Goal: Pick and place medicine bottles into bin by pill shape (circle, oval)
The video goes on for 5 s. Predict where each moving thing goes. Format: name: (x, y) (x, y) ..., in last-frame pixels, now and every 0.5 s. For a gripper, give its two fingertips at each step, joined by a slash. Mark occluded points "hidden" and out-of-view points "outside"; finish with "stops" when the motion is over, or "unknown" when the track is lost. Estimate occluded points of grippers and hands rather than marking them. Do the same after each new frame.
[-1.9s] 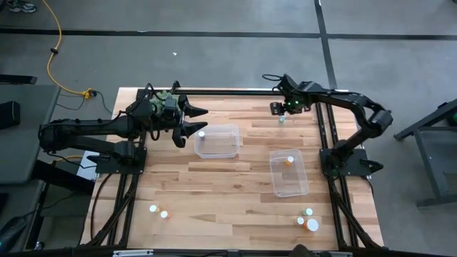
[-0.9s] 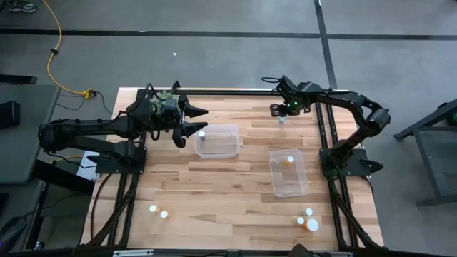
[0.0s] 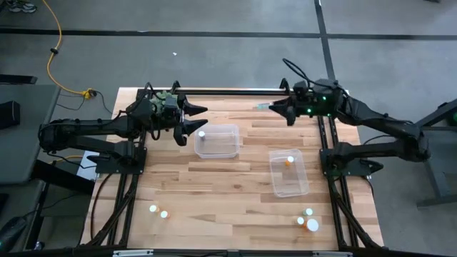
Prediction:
small green pill bottle: (262, 106) (253, 121) (254, 134) (261, 153) hidden hidden hidden hidden hidden hidden (280, 163)
robot's right gripper: (269, 107)/(270, 105) (259, 122)/(259, 118) (259, 120)/(259, 116) (267, 154)/(267, 150) (290, 163)/(292, 159) (282, 166)/(284, 162) (280, 163)/(283, 159) (278, 166)/(282, 159) (281, 159)/(285, 151) (253, 143)/(253, 136) (252, 130)/(253, 121)

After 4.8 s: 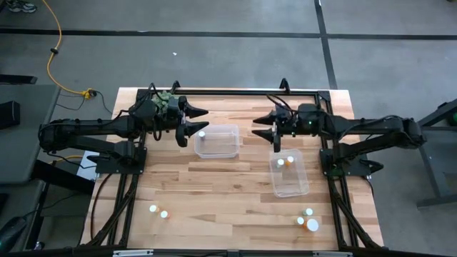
robot's right gripper: (252, 132)/(253, 123) (252, 130)/(253, 120) (252, 130)/(253, 120) (253, 132)/(254, 123) (292, 174)/(296, 167) (306, 202)/(314, 197) (307, 227)/(316, 220) stops

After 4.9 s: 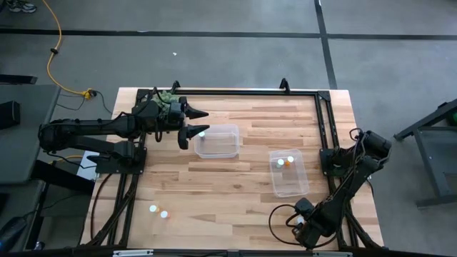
large orange pill bottle: hidden hidden hidden (288, 208) (250, 141) (240, 114) (239, 114) (237, 117) (231, 132) hidden hidden
robot's left gripper: (209, 115)/(209, 126) (209, 114)/(209, 125) (208, 113)/(209, 124) (208, 113)/(209, 124) (209, 125)/(207, 134) (208, 113)/(207, 122) stops
robot's right gripper: (307, 230)/(319, 220) (307, 229)/(318, 221) (311, 230)/(318, 224) (295, 212)/(300, 206) (251, 140)/(254, 132) (246, 118)/(246, 110) (246, 120)/(246, 111) (242, 122)/(245, 115) (235, 137)/(237, 129) (242, 139)/(243, 132) (241, 140)/(244, 132)

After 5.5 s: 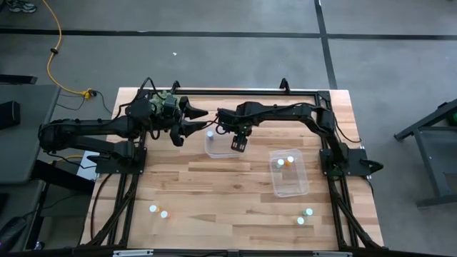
robot's left gripper: (208, 113)/(207, 123) (208, 113)/(207, 123) (208, 114)/(207, 124) (208, 114)/(208, 125) (208, 113)/(208, 124) (208, 112)/(208, 124) (210, 136)/(208, 146) (173, 194)/(169, 202) (155, 201)/(153, 210) (152, 204)/(149, 213) (154, 205)/(151, 213)
robot's right gripper: (240, 141)/(243, 134) (238, 143)/(241, 132) (243, 142)/(244, 130) (251, 134)/(253, 123) (254, 127)/(254, 114) (254, 127)/(254, 114) (254, 127)/(254, 115) (253, 129)/(254, 116) stops

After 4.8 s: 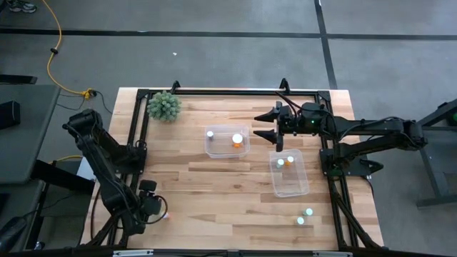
small yellow pill bottle: hidden hidden hidden hidden hidden (192, 131) (225, 134) (236, 134) stops
robot's left gripper: (154, 204)/(151, 213) (154, 204)/(152, 213) (155, 204)/(153, 213) (154, 206)/(153, 211) (158, 179)/(158, 185) (180, 130)/(183, 136) (223, 131)/(224, 137) (232, 131)/(233, 137) stops
robot's right gripper: (253, 132)/(254, 119) (253, 132)/(254, 120) (253, 132)/(254, 120) (253, 133)/(254, 120) (253, 133)/(254, 121) (253, 132)/(254, 121) (253, 133)/(254, 121) (253, 133)/(254, 121) (253, 133)/(254, 121) (254, 130)/(254, 118) (262, 123)/(261, 111)

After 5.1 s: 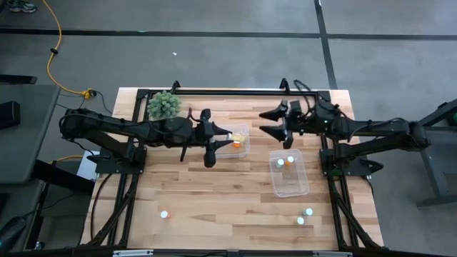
small yellow pill bottle: (236, 138) (231, 143) (231, 147) (231, 146) stops
robot's left gripper: (232, 134)/(233, 140) (227, 140)/(228, 146) (229, 143)/(228, 149) (229, 141)/(228, 147) stops
robot's right gripper: (259, 127)/(259, 116) (248, 146)/(248, 133) (234, 155)/(233, 142) (233, 155)/(233, 144) (233, 151)/(233, 144) (231, 151)/(231, 145) (230, 151)/(229, 141) (236, 153)/(235, 142) (235, 150)/(235, 140) stops

